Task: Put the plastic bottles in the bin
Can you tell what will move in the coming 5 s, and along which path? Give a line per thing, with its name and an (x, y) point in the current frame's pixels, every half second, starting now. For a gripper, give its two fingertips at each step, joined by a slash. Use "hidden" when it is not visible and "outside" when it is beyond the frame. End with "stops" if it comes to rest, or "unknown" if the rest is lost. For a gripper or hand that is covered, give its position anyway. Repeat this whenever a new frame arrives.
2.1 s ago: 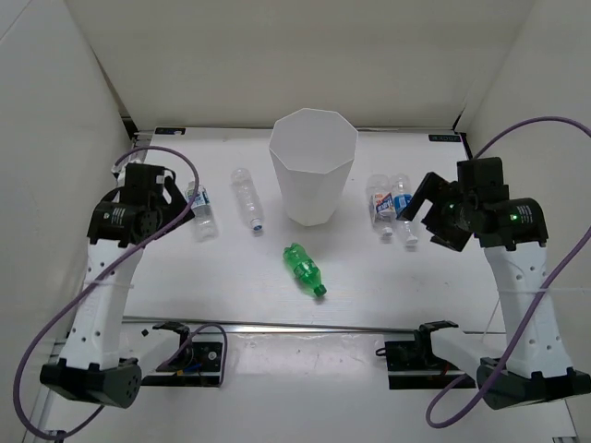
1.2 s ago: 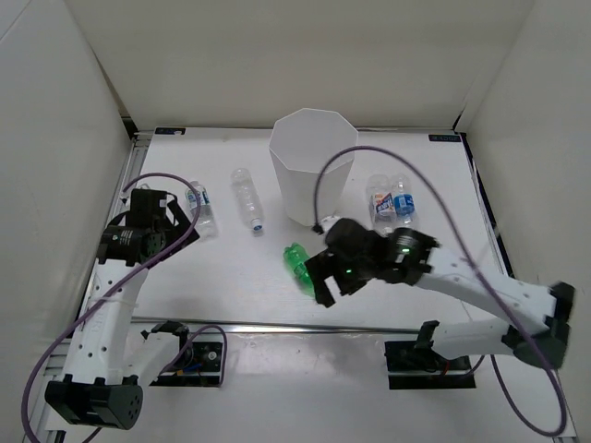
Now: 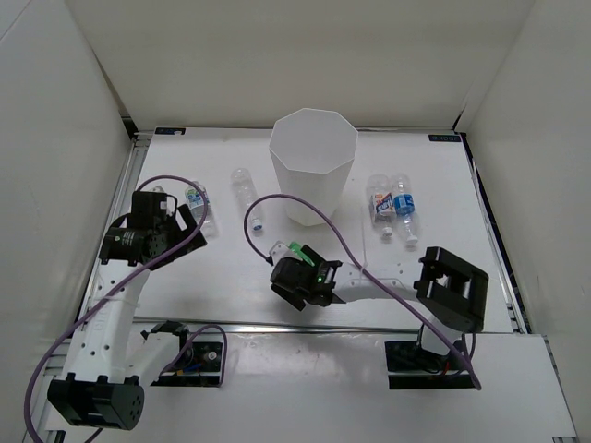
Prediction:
green plastic bottle: (304, 269) (300, 266) (258, 206) (321, 65) (308, 119) (306, 172) hidden hidden hidden hidden hidden
clear bottle with blue, white and green label: (201, 210) (201, 210) (201, 210) (201, 210) (201, 210) (201, 210) (201, 210) (201, 210) (199, 201) (232, 134) (305, 76)
robot's left gripper: (171, 258)/(203, 242) (172, 259)/(203, 243) (174, 258)/(205, 242) (180, 256)/(211, 241) (180, 256)/(211, 241) (149, 240)/(173, 213) (174, 207)/(197, 188) (183, 212)/(208, 196) (189, 217)/(210, 206) (190, 108)/(208, 88) (295, 96)/(313, 82)
robot's right gripper: (300, 292)/(320, 268) (299, 278)/(312, 265) (254, 224)/(273, 208) (310, 77)/(338, 72) (304, 110)/(333, 104) (322, 105)/(363, 105) (355, 155)/(395, 155) (369, 151)/(412, 150) (392, 162)/(435, 161) (387, 194)/(427, 193) (409, 203)/(446, 203)

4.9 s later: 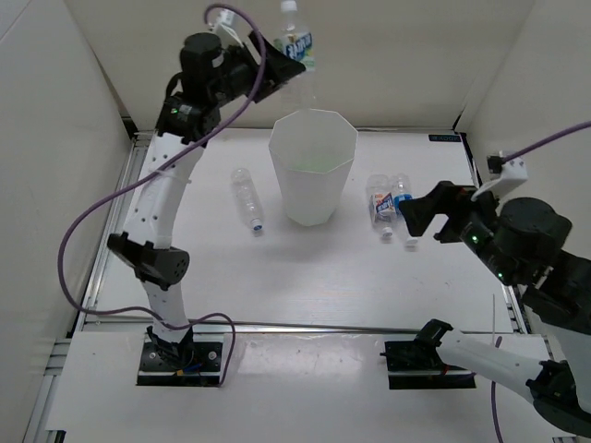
clear bottle with blue, white and green label: (298, 57) (328, 139) (312, 186) (312, 191) stops
clear unlabelled bottle: (248, 199) (248, 199) (248, 199) (248, 199) (248, 199) (248, 201) (242, 200) (215, 89) (288, 92) (320, 165) (327, 176)
robot's left gripper: (283, 79)/(300, 65) (303, 125)/(327, 110) (162, 127)/(188, 99) (195, 203)/(219, 184) (228, 182)/(253, 167) (233, 203)/(256, 191) (232, 200)/(249, 190) (199, 78)/(216, 62) (277, 77)/(294, 64) (295, 97)/(317, 83) (209, 136)/(235, 121)
robot's right gripper: (400, 202)/(437, 201) (428, 212)/(462, 212) (400, 220)/(435, 217) (387, 211)/(422, 207) (406, 208)/(443, 208) (391, 192)/(432, 190) (380, 187)/(421, 180) (379, 201)/(418, 193) (400, 207)/(437, 204) (409, 208)/(444, 210) (385, 196)/(424, 204)

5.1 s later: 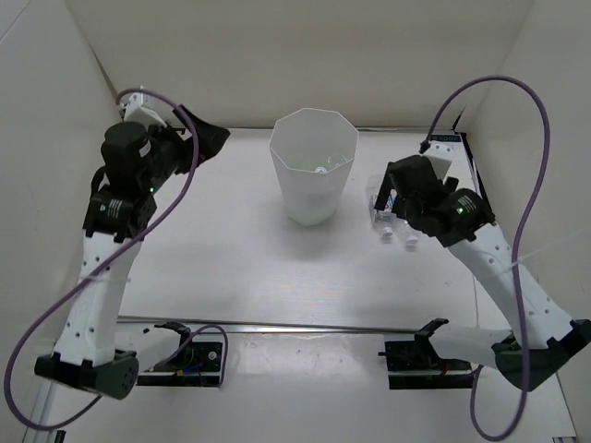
clear bottle with blue label: (404, 209) (404, 209) (403, 209) (400, 210) (401, 209) (435, 105) (357, 77) (316, 144) (303, 173) stops
robot's left gripper: (201, 146)/(227, 131) (199, 177)/(227, 161) (205, 190)/(233, 173) (200, 197)/(227, 179) (205, 195)/(232, 177) (208, 183)/(235, 165) (209, 186)/(235, 168) (207, 198)/(233, 180) (209, 203)/(234, 186) (206, 214)/(232, 197) (201, 227)/(228, 209)
robot's right gripper: (387, 198)/(425, 208) (410, 196)/(435, 215) (396, 183)/(421, 197) (390, 203)/(416, 214) (391, 206)/(407, 214) (422, 112)/(436, 125) (346, 64)/(354, 77) (303, 88)/(323, 100) (404, 93)/(435, 113) (371, 177)/(398, 191) (362, 195)/(389, 205)

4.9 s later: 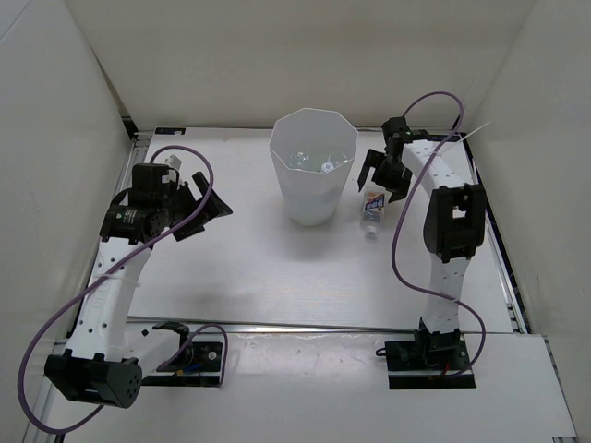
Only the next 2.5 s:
clear bottle with orange and blue label: (373, 206) (374, 206) (386, 182) (380, 75) (320, 118) (303, 162)
robot's right gripper: (361, 191)/(389, 201) (363, 206)/(384, 213) (376, 190)/(392, 196) (378, 82)/(393, 90) (310, 106)/(334, 113) (373, 86)/(404, 95)

